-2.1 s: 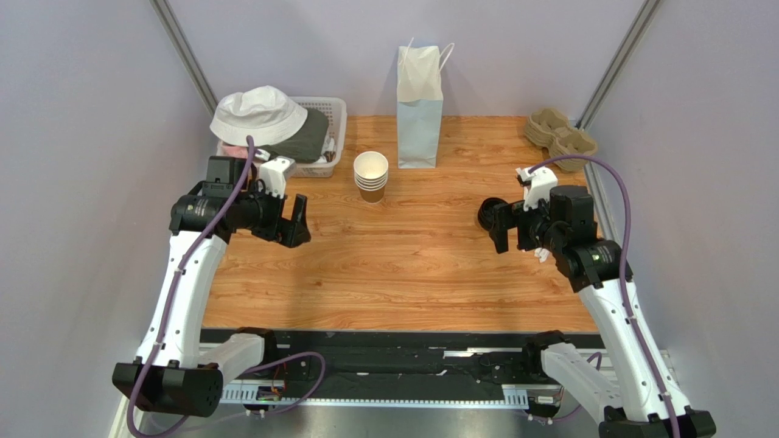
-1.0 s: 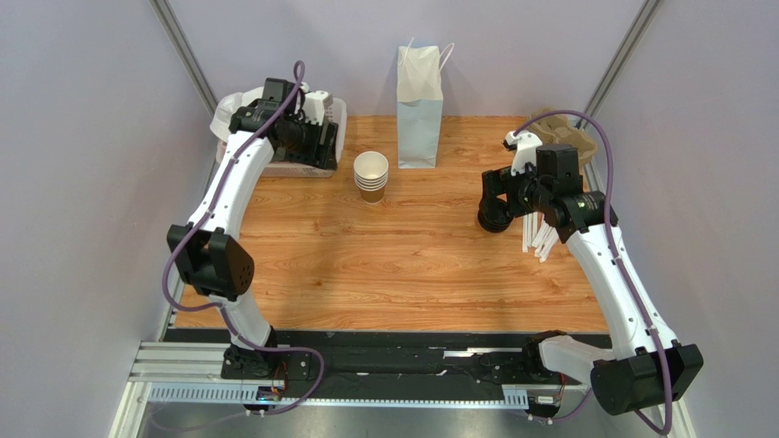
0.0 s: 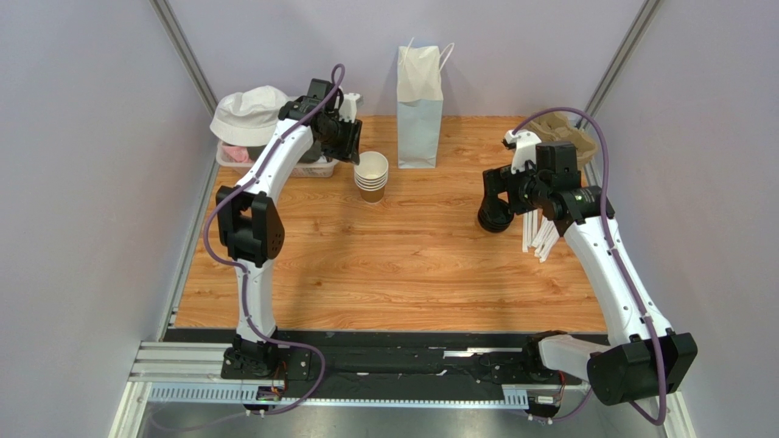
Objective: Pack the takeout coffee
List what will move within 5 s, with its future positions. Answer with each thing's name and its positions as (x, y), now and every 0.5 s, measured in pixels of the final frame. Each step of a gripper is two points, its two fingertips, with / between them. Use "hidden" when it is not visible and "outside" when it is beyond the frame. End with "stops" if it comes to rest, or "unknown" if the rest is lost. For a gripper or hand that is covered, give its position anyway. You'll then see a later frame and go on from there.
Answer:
brown paper cup: (371, 172) (371, 173) (371, 170) (377, 171) (395, 213) (423, 250) stops
robot's left gripper: (350, 160)/(360, 162) (360, 162)/(360, 162) (360, 162)/(360, 162) (360, 133)/(360, 133) (391, 217)/(391, 217) (417, 235)/(417, 235) (413, 235)/(413, 235) (407, 211)/(425, 228) (378, 181)/(396, 195) (373, 186)/(390, 198) (373, 186)/(389, 198)
robot's right gripper: (484, 205)/(519, 194) (485, 205)/(520, 195) (485, 205)/(519, 195) (483, 205)/(517, 194) (485, 204)/(520, 195) (496, 213)/(532, 203) (499, 215)/(535, 205) (497, 219)/(530, 205) (486, 218)/(509, 205) (483, 221)/(497, 214) (484, 220)/(491, 217)

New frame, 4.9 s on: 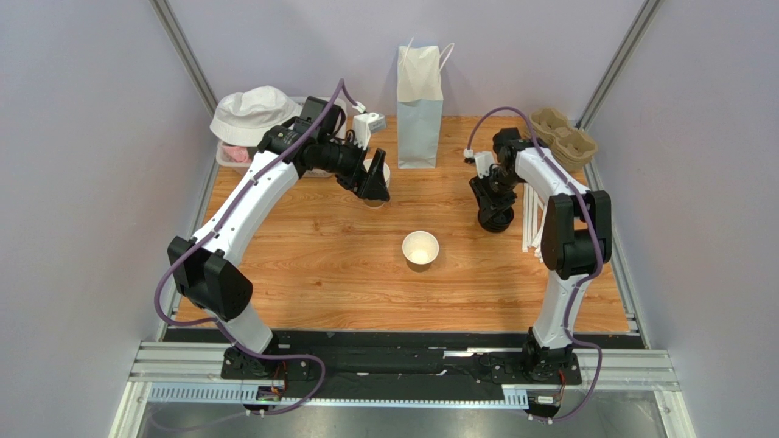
black plastic cup lid: (494, 213) (493, 212) (495, 207) (467, 172) (422, 216) (426, 225) (426, 223) (426, 222) (426, 227) (421, 235) (411, 254)
robot's left gripper: (373, 186)/(389, 198) (373, 186)/(389, 198) (375, 180)/(392, 193) (370, 162)/(381, 199) (396, 202)/(396, 232) (391, 185)/(396, 199) (404, 202)/(408, 216) (413, 211)/(415, 219) (413, 217)/(413, 217) (405, 224)/(405, 224) (395, 252)/(395, 252)
robot's right gripper: (484, 220)/(492, 217) (484, 213)/(485, 213) (488, 204)/(488, 204) (461, 172)/(461, 171) (429, 226)/(429, 226) (432, 229)/(431, 229) (431, 225)/(431, 225) (430, 224)/(430, 224) (433, 220)/(429, 220) (454, 191)/(466, 188) (473, 232)/(497, 226)

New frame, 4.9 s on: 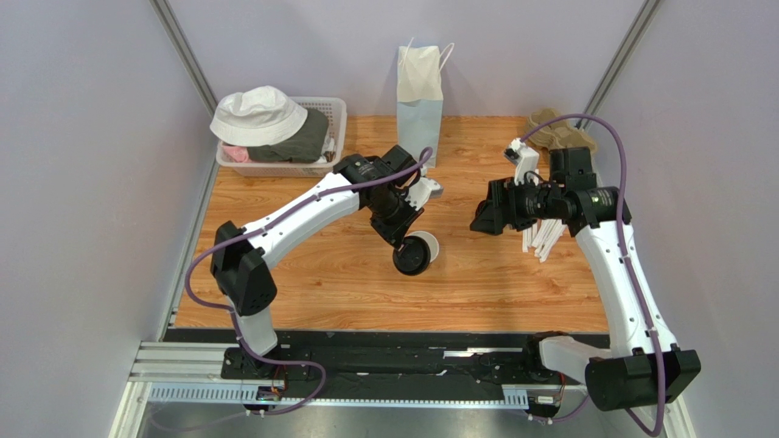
black plastic cup lid: (411, 255) (410, 248) (414, 245) (417, 242) (420, 236) (421, 224) (419, 215) (417, 211) (416, 211) (411, 213) (411, 237)
robot's left gripper: (399, 248)/(399, 248) (399, 242)/(399, 242) (402, 239)/(402, 239) (405, 237)/(405, 237) (406, 231)/(406, 231) (371, 198)/(388, 205) (394, 195)/(400, 195) (403, 199)/(406, 199) (404, 206)/(404, 206) (397, 203)/(397, 203) (404, 234)/(404, 234)
robot's right gripper: (472, 226)/(494, 220) (467, 235)/(488, 232) (435, 238)/(459, 233) (424, 235)/(443, 233) (425, 238)/(426, 238) (424, 224)/(425, 225) (421, 212)/(421, 212) (420, 208)/(420, 208) (419, 207)/(419, 208) (427, 207)/(439, 216) (449, 232)/(465, 233)

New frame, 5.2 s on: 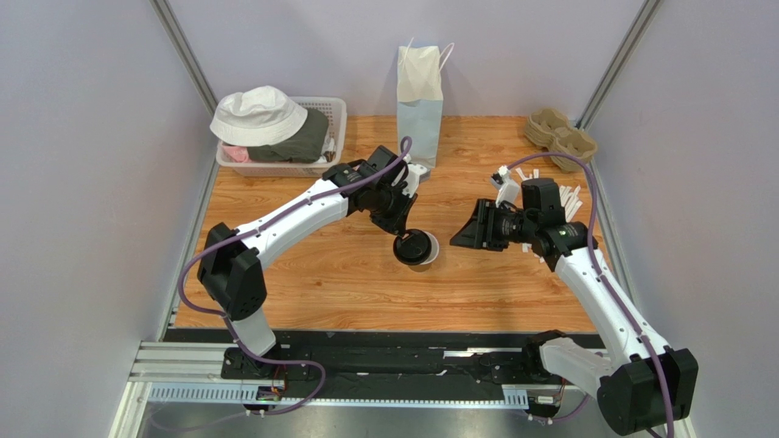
robot's left gripper: (404, 234)/(404, 234) (409, 233)/(409, 233) (412, 232)/(412, 232) (413, 234)/(413, 234) (412, 227)/(421, 233) (389, 194)/(415, 213) (378, 199)/(400, 218) (393, 227)/(407, 230) (399, 230)/(410, 231) (397, 237)/(408, 237) (407, 237)/(412, 237)
robot's right gripper: (450, 242)/(462, 243) (448, 242)/(459, 243) (448, 242)/(459, 244) (448, 243)/(460, 244) (445, 243)/(462, 244) (442, 225)/(464, 218) (421, 224)/(433, 214) (410, 235)/(425, 235) (409, 245)/(421, 250) (416, 255)/(427, 264) (418, 243)/(424, 248)

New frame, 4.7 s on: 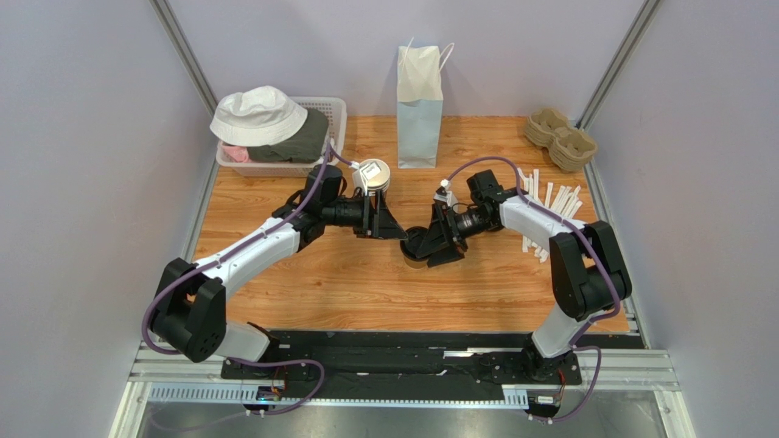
robot's left gripper: (398, 237)/(408, 237) (414, 235)/(416, 235) (418, 241)/(418, 241) (419, 243)/(419, 243) (418, 244)/(418, 244) (417, 244)/(417, 244) (417, 244)/(417, 244) (419, 239)/(419, 239) (400, 243)/(401, 243) (400, 250)/(401, 250) (408, 234)/(408, 234)
robot's right gripper: (416, 255)/(426, 264) (419, 245)/(423, 248) (423, 246)/(425, 247) (425, 247)/(425, 248) (425, 247)/(425, 247) (425, 247)/(425, 247) (424, 247)/(425, 247) (423, 242)/(424, 243) (433, 217)/(435, 218) (436, 236)/(438, 237) (435, 254)/(437, 255)

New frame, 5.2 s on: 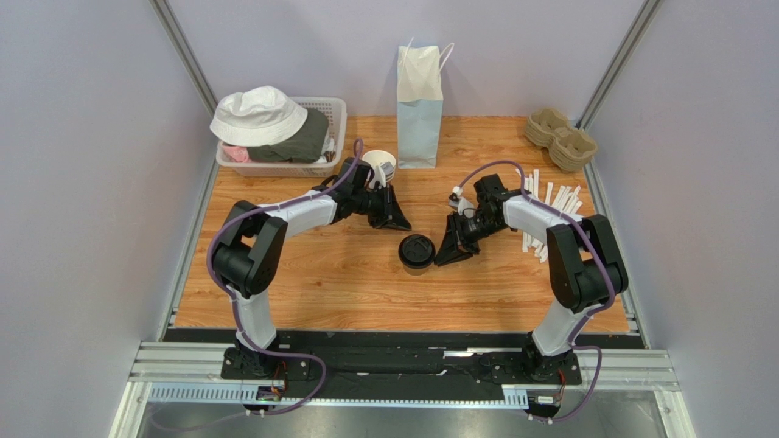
robot's left gripper: (411, 228)/(411, 228) (399, 226)/(402, 225) (415, 247)/(417, 246) (416, 249)/(416, 249) (414, 250)/(414, 250) (414, 250)/(414, 250) (408, 244)/(408, 244) (403, 256)/(403, 256) (403, 256)/(403, 256) (403, 240)/(405, 240) (361, 209)/(374, 210)
robot's right gripper: (435, 262)/(437, 263) (442, 235)/(447, 238) (421, 237)/(425, 238) (421, 244)/(424, 246) (422, 247)/(424, 248) (420, 248)/(422, 250) (417, 245)/(419, 246) (416, 247)/(419, 248) (416, 247)/(419, 248) (412, 237)/(418, 240) (426, 240)/(441, 231)

